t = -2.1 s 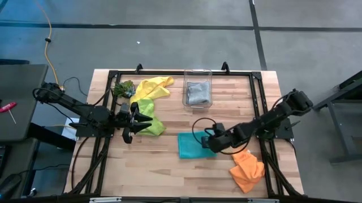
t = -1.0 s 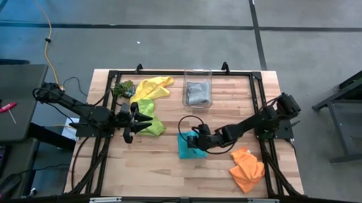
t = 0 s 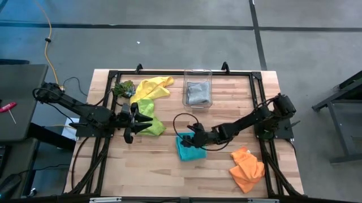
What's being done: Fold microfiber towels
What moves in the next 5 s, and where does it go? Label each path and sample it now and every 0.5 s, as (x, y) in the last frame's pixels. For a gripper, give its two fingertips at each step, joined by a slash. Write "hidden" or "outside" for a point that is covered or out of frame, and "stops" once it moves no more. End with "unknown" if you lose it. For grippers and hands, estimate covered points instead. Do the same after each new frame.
teal towel: (191, 147) (191, 147) (191, 147) (191, 147) (191, 147) (191, 147) (195, 145) (205, 129) (207, 102) (204, 89) (201, 91)
robot's right gripper: (180, 142)/(185, 142) (212, 142)/(218, 140) (205, 146)/(211, 144) (206, 142)/(214, 140) (198, 146)/(205, 144) (197, 145)/(203, 144) (203, 142)/(203, 142) (208, 131)/(208, 131) (211, 95)/(211, 95) (199, 82)/(199, 82) (199, 89)/(199, 89)

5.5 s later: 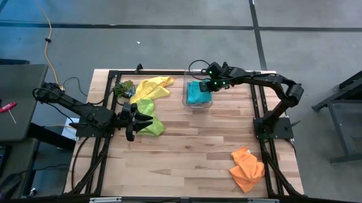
light green towel: (148, 118) (148, 118) (148, 118) (148, 118) (148, 118) (148, 118) (148, 118) (148, 118) (147, 118) (168, 127) (171, 135)
robot's left gripper: (153, 118)/(153, 122) (153, 118)/(153, 122) (153, 118)/(153, 122) (153, 116)/(153, 121) (152, 109)/(153, 114) (161, 117)/(163, 125) (167, 122)/(166, 130) (165, 124)/(162, 131) (164, 127)/(164, 129) (172, 116)/(172, 116) (160, 134)/(160, 134)
robot's right gripper: (207, 90)/(207, 90) (206, 90)/(207, 90) (213, 86)/(220, 85) (204, 104)/(209, 100) (203, 120)/(205, 113) stops

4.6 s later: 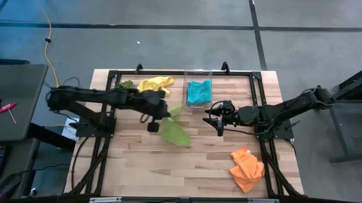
light green towel: (174, 129) (170, 136) (169, 140) (169, 142) (169, 143) (169, 142) (169, 142) (167, 143) (160, 143) (159, 145) (159, 145)
robot's left gripper: (170, 116)/(170, 116) (159, 138)/(159, 138) (159, 153)/(159, 153) (156, 157)/(156, 157) (157, 157)/(157, 157) (158, 157)/(158, 157) (158, 157)/(158, 157) (154, 152)/(154, 152) (150, 135)/(150, 135) (150, 142)/(150, 142) (151, 142)/(151, 142)
robot's right gripper: (203, 118)/(205, 112) (199, 123)/(202, 117) (187, 139)/(190, 131) (177, 136)/(179, 127) (171, 136)/(173, 128) (172, 124)/(174, 116) (172, 122)/(173, 117) (178, 116)/(178, 116) (187, 119)/(187, 119) (179, 142)/(179, 139) (169, 139)/(170, 131)

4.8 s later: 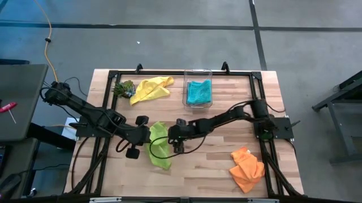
light green towel: (159, 145) (159, 145) (159, 144) (159, 143) (161, 141) (166, 131) (170, 122) (164, 128) (156, 136) stops
robot's left gripper: (151, 142)/(151, 142) (152, 142)/(152, 142) (153, 142)/(153, 142) (154, 142)/(154, 142) (147, 132)/(147, 132) (151, 116)/(151, 116) (151, 109)/(151, 109) (151, 120)/(151, 120) (156, 138)/(156, 138) (151, 144)/(151, 144) (146, 152)/(146, 152)
robot's right gripper: (171, 143)/(172, 134) (166, 137)/(167, 128) (165, 130)/(166, 126) (165, 128)/(165, 128) (171, 120)/(171, 120) (190, 121)/(190, 121) (199, 117)/(199, 117) (205, 122)/(205, 122) (204, 131)/(204, 131) (194, 138)/(194, 133) (172, 141)/(172, 133)

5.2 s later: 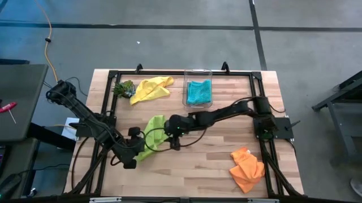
light green towel: (154, 136) (154, 136) (154, 136) (153, 134) (153, 133) (152, 131) (154, 131) (159, 131) (163, 131) (176, 120) (181, 120)
robot's left gripper: (144, 151)/(144, 151) (145, 149)/(145, 149) (145, 149)/(145, 149) (146, 150)/(146, 150) (146, 150)/(146, 150) (146, 150)/(146, 150) (146, 151)/(146, 151) (144, 143)/(144, 143) (155, 128)/(155, 128) (162, 109)/(162, 109) (161, 108)/(161, 108)
robot's right gripper: (164, 142)/(165, 135) (161, 141)/(163, 134) (158, 141)/(160, 134) (155, 138)/(157, 131) (157, 134)/(157, 127) (158, 127)/(158, 121) (159, 122)/(159, 122) (166, 110)/(166, 110) (183, 114)/(183, 114) (204, 104)/(204, 104) (207, 107)/(207, 107)

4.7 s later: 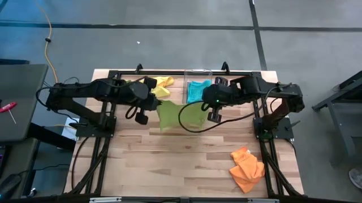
light green towel: (182, 115) (181, 122) (180, 133) (173, 145) stops
robot's left gripper: (162, 103)/(162, 103) (159, 118)/(159, 118) (157, 145)/(157, 145) (154, 161)/(154, 161) (152, 166)/(152, 166) stops
robot's right gripper: (207, 101)/(207, 101) (206, 115)/(206, 115) (204, 140)/(204, 140) (201, 152)/(201, 152) (195, 166)/(195, 166) (185, 170)/(186, 161) (180, 174)/(182, 164) (180, 170)/(182, 165) (180, 168)/(180, 168) (177, 168)/(179, 163) (177, 166)/(179, 163)

